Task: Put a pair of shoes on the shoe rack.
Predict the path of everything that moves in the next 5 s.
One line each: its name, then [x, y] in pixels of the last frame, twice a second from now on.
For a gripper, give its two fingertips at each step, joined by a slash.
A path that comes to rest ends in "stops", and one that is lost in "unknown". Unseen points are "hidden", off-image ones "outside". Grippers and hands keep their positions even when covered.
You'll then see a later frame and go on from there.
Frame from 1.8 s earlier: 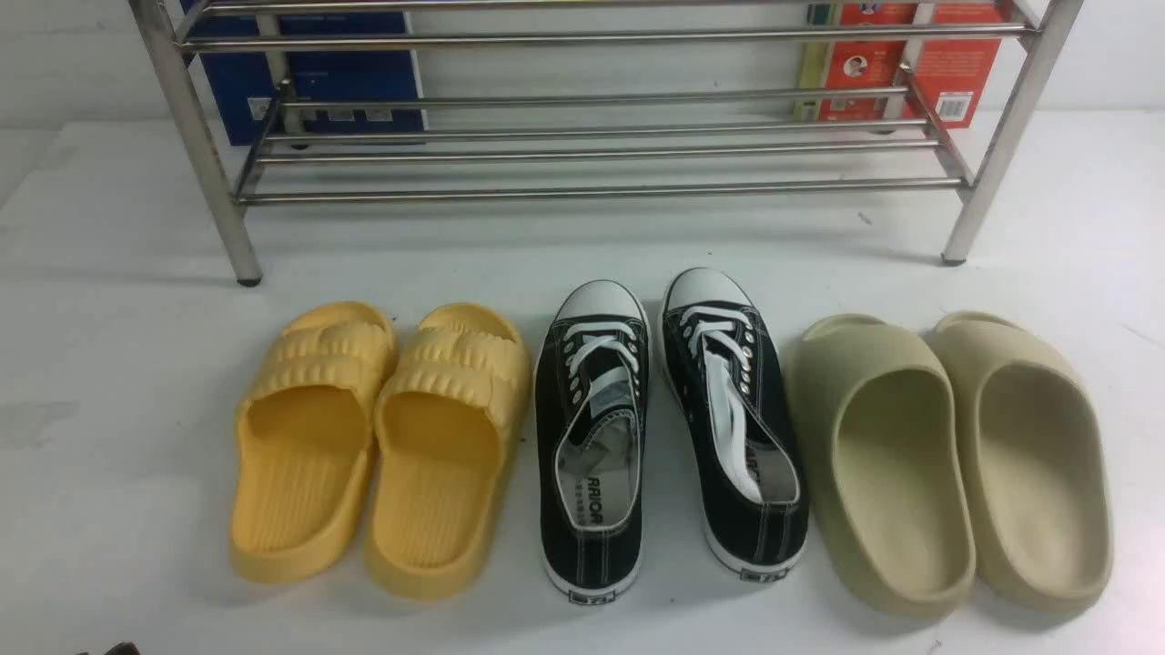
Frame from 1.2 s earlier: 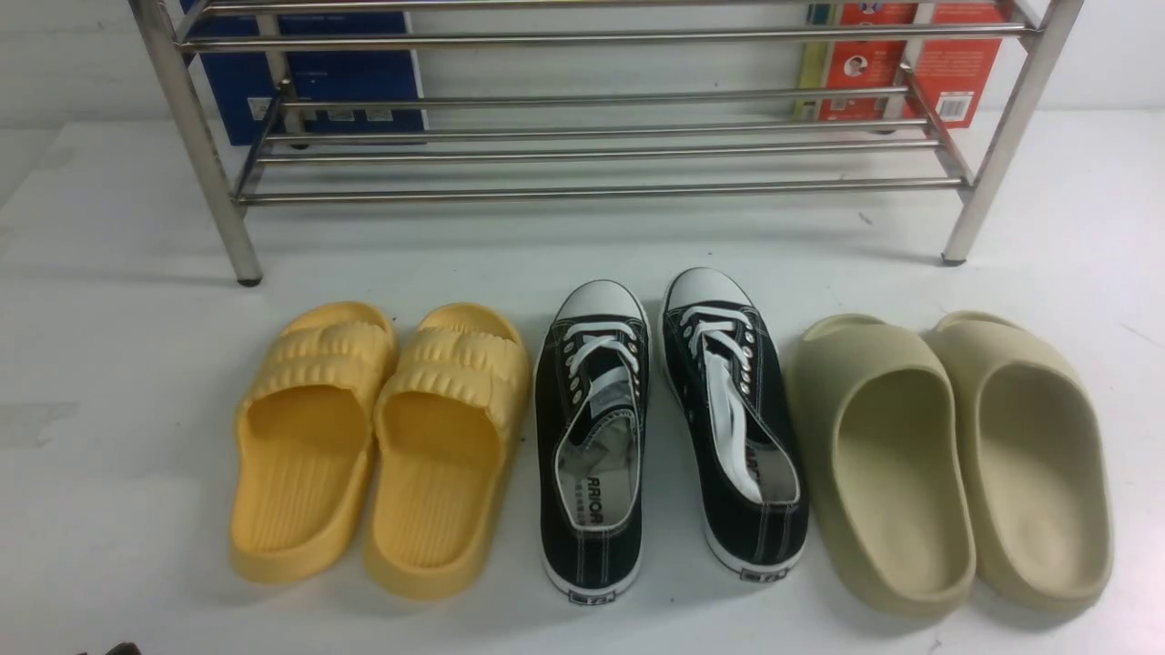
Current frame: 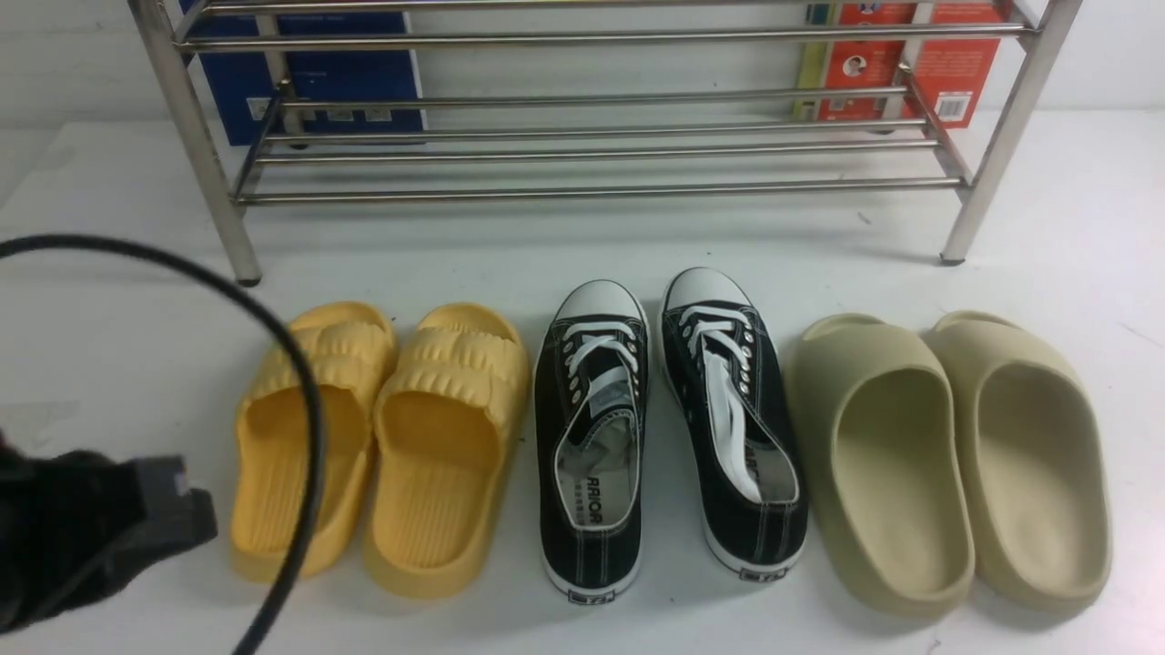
black canvas sneaker: [592, 442] [592, 442] [592, 442] [592, 442] [575, 357] [559, 272] [542, 187] [541, 162] [537, 149] [530, 155] hidden
robot's left gripper: [198, 524]/[198, 524] [543, 517]/[543, 517] [614, 472]/[678, 489] [628, 525]/[648, 532] [626, 467]/[626, 467] [564, 307]/[564, 307] [584, 236]/[584, 236] [584, 199]/[584, 199] [582, 182]/[582, 182] [566, 156]/[591, 159] [553, 154]/[580, 156]

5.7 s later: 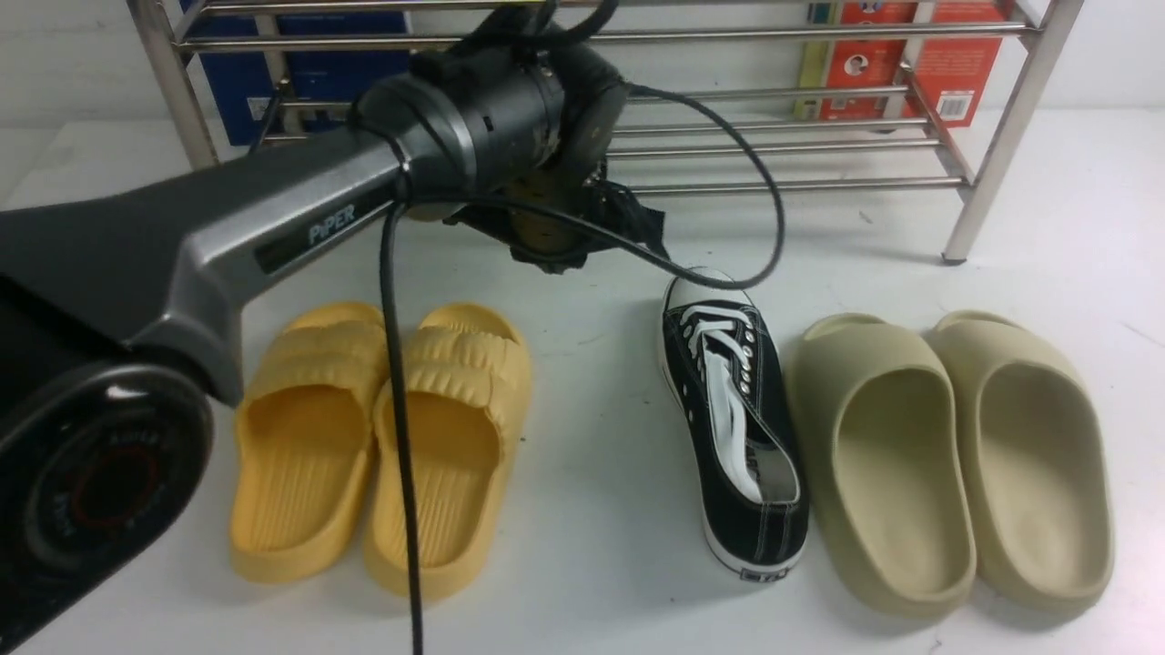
robot's left gripper: [566, 261]/[566, 261] [503, 254]/[503, 254] [609, 270]/[609, 270] [543, 217]/[543, 217] [520, 235]/[520, 235] [494, 262]/[494, 262] [333, 406]/[333, 406] [183, 582]/[183, 582] [205, 621]/[205, 621] stops
robot's right gripper: outside outside outside outside outside outside outside outside outside outside [1139, 493]/[1145, 493]

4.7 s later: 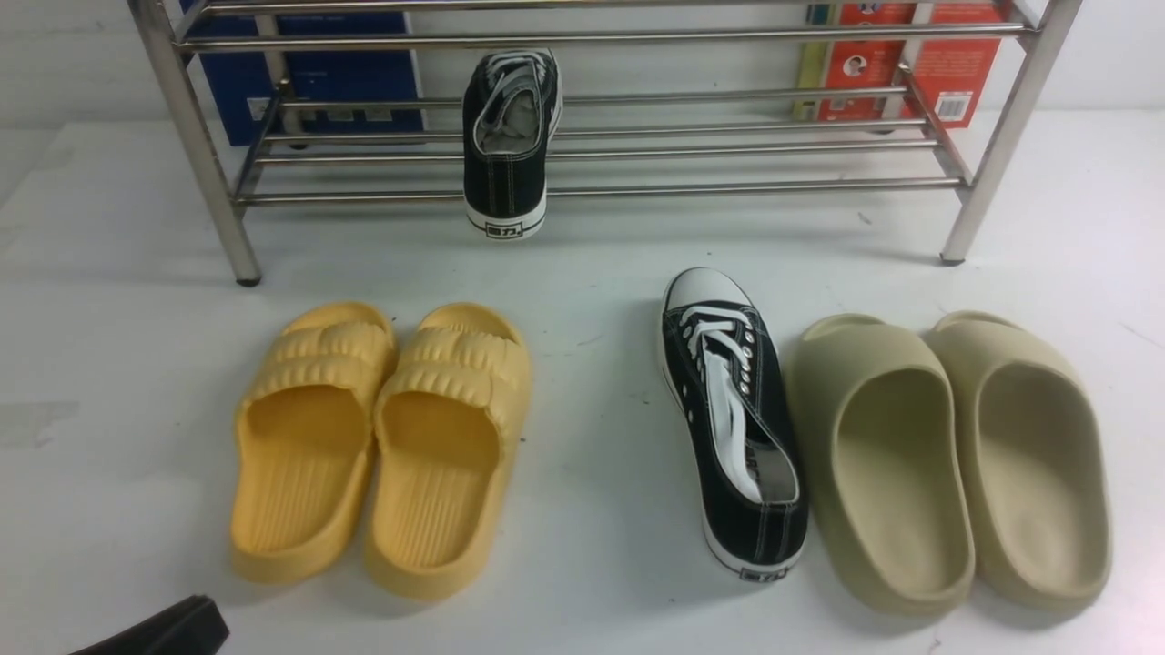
black canvas sneaker: [734, 426] [734, 426] [734, 426] [734, 426] [734, 367] [734, 282] [699, 193] [663, 162] [652, 155] [644, 150] [643, 149]
robot's right gripper: outside [956, 474]/[962, 473] [670, 471]/[732, 437] [697, 500]/[737, 481] [724, 489]/[729, 487] [723, 311]/[728, 310] [689, 252]/[694, 251] [637, 204]/[641, 203] [635, 180]/[640, 179] [617, 154]/[643, 149] [637, 157]/[669, 152]

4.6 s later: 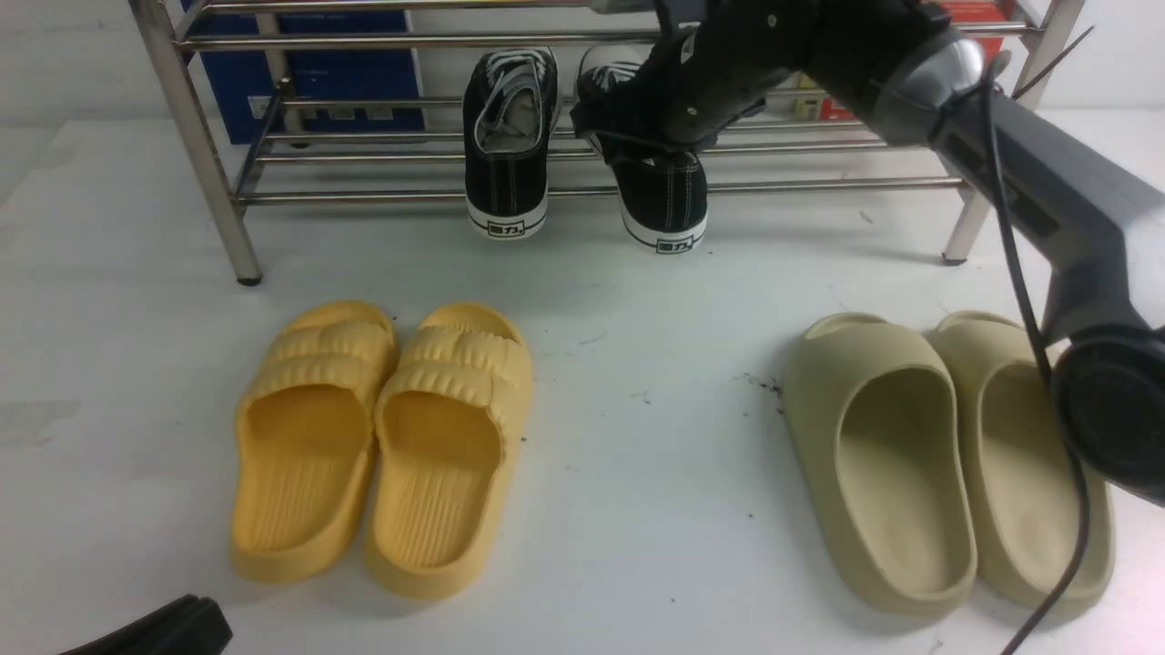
robot's left gripper: [198, 620]/[211, 625] [197, 620]/[212, 625] [196, 620]/[214, 626] [195, 619]/[215, 626] [193, 619]/[216, 626] [193, 619]/[217, 627] [191, 618]/[218, 627] [190, 618]/[219, 627] [189, 618]/[220, 627] [188, 617]/[220, 627] [174, 608]/[210, 621]
robot's right gripper: [610, 152]/[643, 147] [644, 155]/[667, 151] [695, 270]/[695, 270] [663, 233]/[664, 232] [666, 249]/[667, 249] [783, 228]/[785, 228] [1097, 395]/[1100, 393] outside outside stops

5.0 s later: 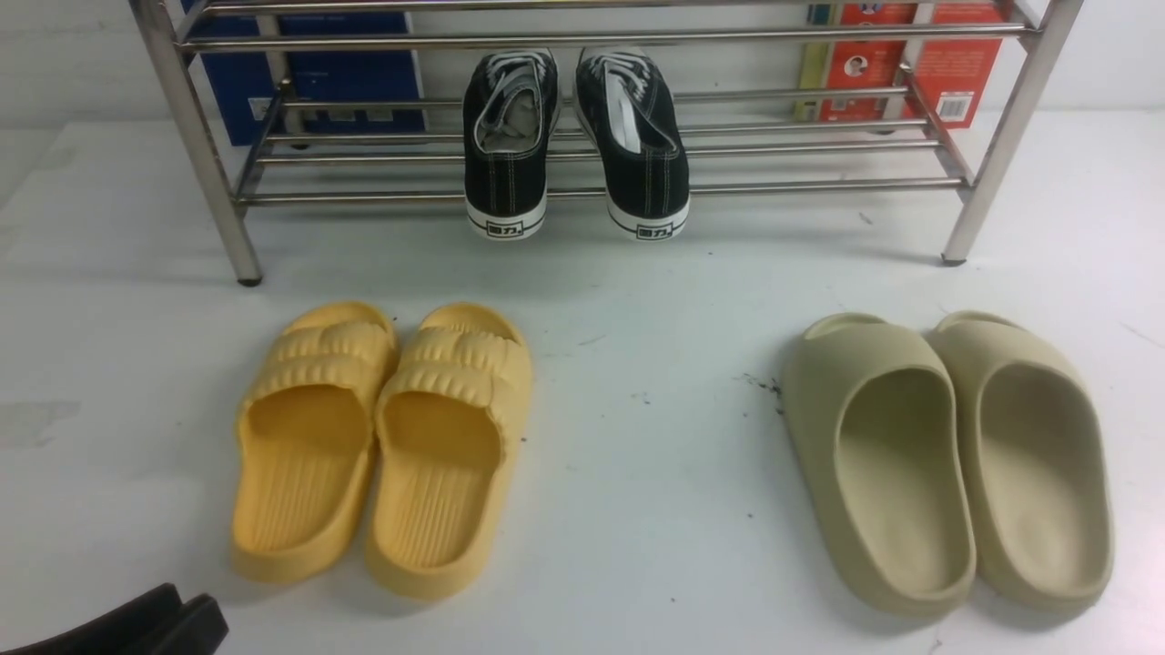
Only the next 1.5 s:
robot's left gripper: [174, 608]/[210, 621] [6, 571]/[46, 562] outside outside

